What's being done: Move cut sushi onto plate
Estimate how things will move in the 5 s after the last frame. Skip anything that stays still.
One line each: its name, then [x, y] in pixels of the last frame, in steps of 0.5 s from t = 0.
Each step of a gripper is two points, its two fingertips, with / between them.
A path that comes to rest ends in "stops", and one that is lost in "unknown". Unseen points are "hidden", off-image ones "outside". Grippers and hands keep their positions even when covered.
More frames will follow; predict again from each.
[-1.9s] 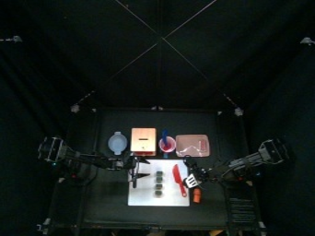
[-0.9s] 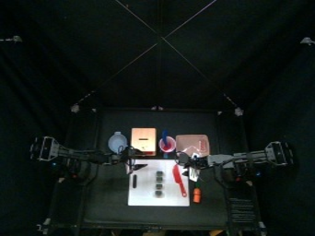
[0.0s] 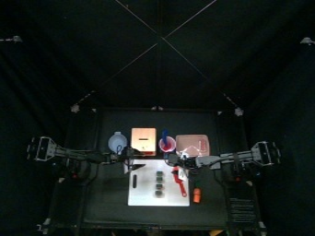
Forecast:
dark green sushi piece: [159, 174] [159, 174] [159, 174] [159, 174] [161, 172] [162, 170] [180, 161] [183, 149] [184, 143] [184, 138] [184, 138]
left gripper: [144, 155]/[145, 165] [141, 154]/[143, 164] [138, 152]/[141, 163] [136, 151]/[138, 162] stops
right gripper: [171, 172]/[172, 162] [167, 174]/[168, 164] [163, 176]/[163, 167] [158, 177]/[159, 170] [160, 175]/[160, 169] [161, 172]/[162, 167] [179, 163]/[181, 158] [181, 151]/[183, 146] [182, 145]/[184, 140] [183, 141]/[185, 136] [183, 142]/[185, 134]

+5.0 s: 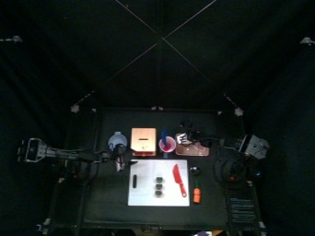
dark green sushi piece: [159, 180] [159, 180] [159, 180] [159, 180] [160, 179] [162, 176] [164, 173] [180, 156] [182, 148] stops
right gripper: [183, 142]/[185, 134] [182, 150]/[185, 142] [173, 163]/[174, 155] [163, 176]/[164, 168] [159, 183]/[159, 175] [161, 180]/[161, 173] [164, 176]/[163, 171] [178, 158]/[180, 153] [181, 151]/[183, 145] [181, 150]/[183, 144] [176, 158]/[178, 151]

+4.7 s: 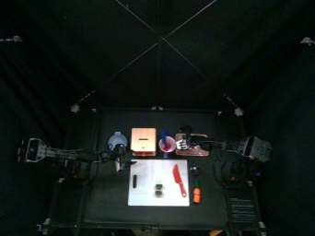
dark green sushi piece: [159, 187] [159, 187] [159, 187] [159, 187] [159, 187] [159, 187] [164, 179] [177, 160] [190, 141] [192, 139] [192, 139]
right gripper: [181, 150]/[183, 143] [174, 163]/[175, 156] [166, 177]/[166, 169] [158, 190]/[157, 182] [159, 190]/[158, 183] [159, 189]/[158, 183] [164, 181]/[164, 176] [177, 162]/[177, 157] [189, 143]/[191, 138] [191, 142]/[193, 136] [189, 144]/[192, 137]

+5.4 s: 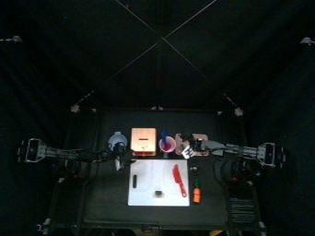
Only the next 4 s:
dark green sushi piece: [158, 193] [158, 193] [158, 193] [158, 193] [163, 186] [176, 167] [189, 148] stops
right gripper: [183, 152]/[186, 145] [170, 185]/[169, 177] [162, 196]/[160, 188] [159, 197]/[157, 190] [163, 189]/[163, 184] [175, 170]/[176, 164] [188, 150]/[190, 145] [187, 151]/[190, 144] [185, 153]/[188, 145]

